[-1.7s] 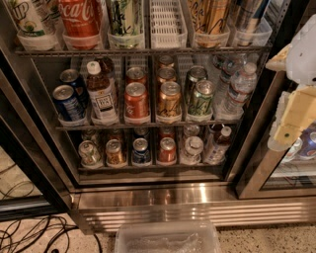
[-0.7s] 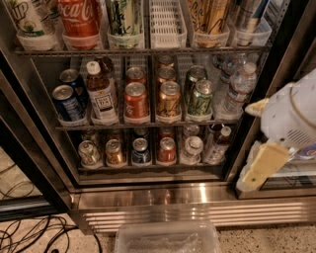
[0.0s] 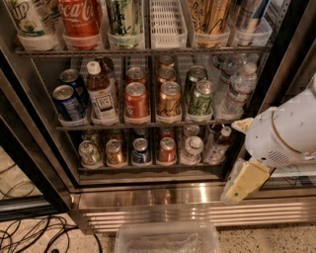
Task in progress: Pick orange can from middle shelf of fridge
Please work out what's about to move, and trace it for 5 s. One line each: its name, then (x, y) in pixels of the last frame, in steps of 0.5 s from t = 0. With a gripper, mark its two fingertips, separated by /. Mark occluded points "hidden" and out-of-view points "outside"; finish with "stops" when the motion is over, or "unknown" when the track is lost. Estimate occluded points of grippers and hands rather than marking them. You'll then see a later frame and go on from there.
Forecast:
robot gripper with yellow fingers: (225, 202)/(232, 125) (200, 203)/(215, 130) (177, 196)/(203, 130) (177, 193)/(203, 127) (170, 184)/(203, 122) (161, 172)/(203, 116) (152, 160)/(203, 110) (148, 153)/(207, 111) (145, 151)/(208, 115) (144, 149)/(208, 116) (145, 144)/(202, 115)

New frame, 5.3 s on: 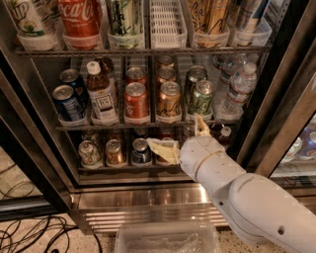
robot gripper with yellow fingers: (147, 140)/(197, 115) (149, 135)/(193, 112) (149, 130)/(190, 110) (146, 126)/(187, 105) (145, 123)/(186, 103) (145, 121)/(186, 101) (145, 120)/(185, 100) (148, 115)/(187, 99) (151, 109)/(186, 96) (153, 104)/(184, 94) (154, 101)/(185, 92)

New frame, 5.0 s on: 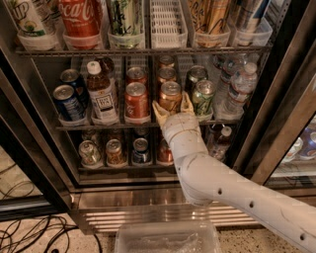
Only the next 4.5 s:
orange can: (169, 101) (169, 101) (170, 101) (170, 97) (172, 88) (174, 81) (176, 80) (172, 94) (164, 111) (159, 122)
orange can: (167, 86) (167, 86) (167, 86) (167, 87) (167, 87) (167, 88) (167, 89) (169, 99) (169, 100) (170, 101)
orange can: (166, 73) (166, 73) (166, 73) (166, 73) (166, 73) (166, 73) (166, 74) (167, 82) (168, 85) (168, 86)
robot gripper with yellow fingers: (154, 101)/(185, 92) (154, 98)/(185, 90) (155, 97)/(184, 90) (156, 94)/(185, 88) (156, 84)/(188, 79) (157, 77)/(190, 73) (158, 76)/(191, 70) (155, 93)/(187, 81) (146, 112)/(178, 95) (140, 125)/(171, 105)

